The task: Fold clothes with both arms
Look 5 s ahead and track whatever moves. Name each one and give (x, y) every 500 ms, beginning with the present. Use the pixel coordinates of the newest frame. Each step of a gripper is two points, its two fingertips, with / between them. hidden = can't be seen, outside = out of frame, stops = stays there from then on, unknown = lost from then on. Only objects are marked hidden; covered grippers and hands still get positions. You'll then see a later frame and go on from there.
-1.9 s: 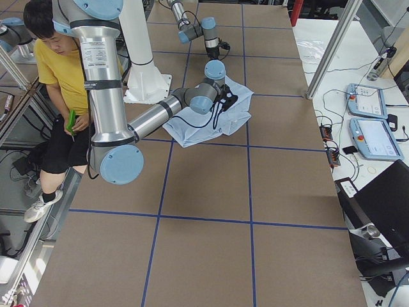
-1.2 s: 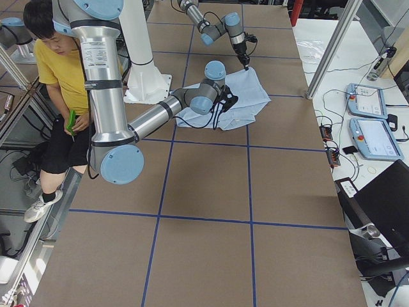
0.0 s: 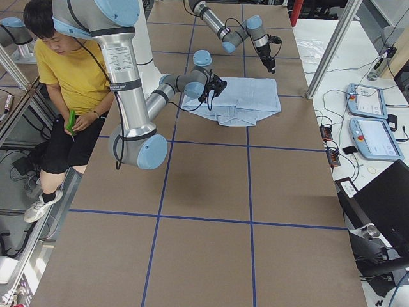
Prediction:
robot's left gripper: (271, 73)/(273, 74) (264, 59)/(267, 60) (262, 56)/(265, 57) (262, 56)/(265, 56) (262, 56)/(265, 56) (263, 53)/(266, 54) (263, 52)/(266, 52) stops
robot's right gripper: (215, 91)/(206, 103) (201, 92)/(198, 103) (198, 96)/(199, 105) (199, 102)/(202, 110) (196, 113)/(201, 121) (196, 116)/(201, 124) (207, 106)/(211, 114) (207, 98)/(205, 108) (208, 93)/(199, 103) (202, 95)/(189, 102) (196, 97)/(183, 103)

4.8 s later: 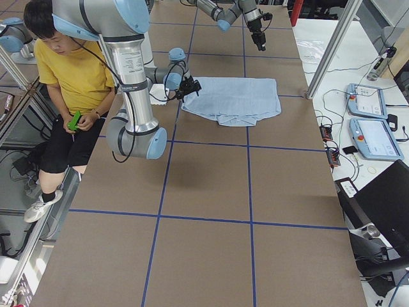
robot's left gripper: (261, 51)/(264, 51) (261, 51)/(264, 51) (260, 51)/(264, 51) (260, 51)/(264, 51) (260, 51)/(264, 51) (260, 51)/(263, 51) (242, 56)/(246, 56) (209, 68)/(213, 69) (192, 76)/(196, 78) (189, 77)/(193, 79) (190, 78)/(193, 80)
robot's right gripper: (197, 96)/(184, 102) (194, 99)/(181, 105) (194, 101)/(181, 106) (194, 102)/(182, 108) (192, 105)/(186, 107) (191, 105)/(190, 105) stops

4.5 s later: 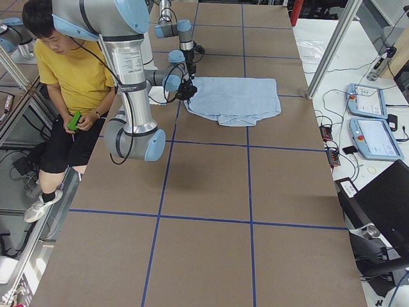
light blue shirt: (234, 100) (234, 100) (234, 99) (230, 97) (229, 96) (234, 97) (238, 98) (242, 97) stops
robot's left gripper: (189, 77)/(193, 80) (190, 78)/(193, 80) (191, 79)/(191, 79) (189, 68)/(189, 68) (198, 53)/(198, 53) (228, 55)/(228, 55) (248, 63)/(248, 63) (256, 70)/(256, 70) (262, 71)/(262, 71) (263, 65)/(268, 67) (258, 52)/(260, 54)
robot's right gripper: (189, 103)/(189, 103) (189, 103)/(189, 103) (189, 103)/(189, 103) (188, 94)/(188, 94) (194, 78)/(194, 79) (217, 80)/(217, 80) (242, 90)/(241, 91) (259, 98)/(259, 98) (268, 100)/(266, 101) (276, 93)/(267, 101) (277, 103)/(268, 113)

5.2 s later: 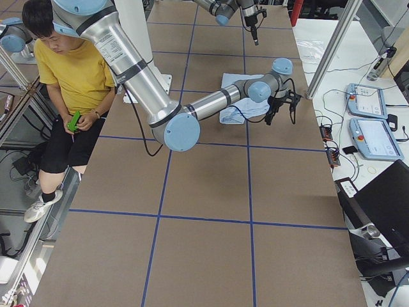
robot's left gripper: (257, 43)/(257, 46) (256, 20)/(254, 24) outside/(247, 4) outside outside outside stops
robot's right gripper: (276, 112)/(269, 124) (272, 136)/(270, 152) (257, 156)/(256, 175) (242, 164)/(241, 184) (240, 167)/(240, 188) (238, 170)/(239, 191) (237, 174)/(237, 194) (239, 173)/(240, 193) (237, 172)/(237, 192) (238, 175)/(238, 195) (238, 175)/(239, 195)

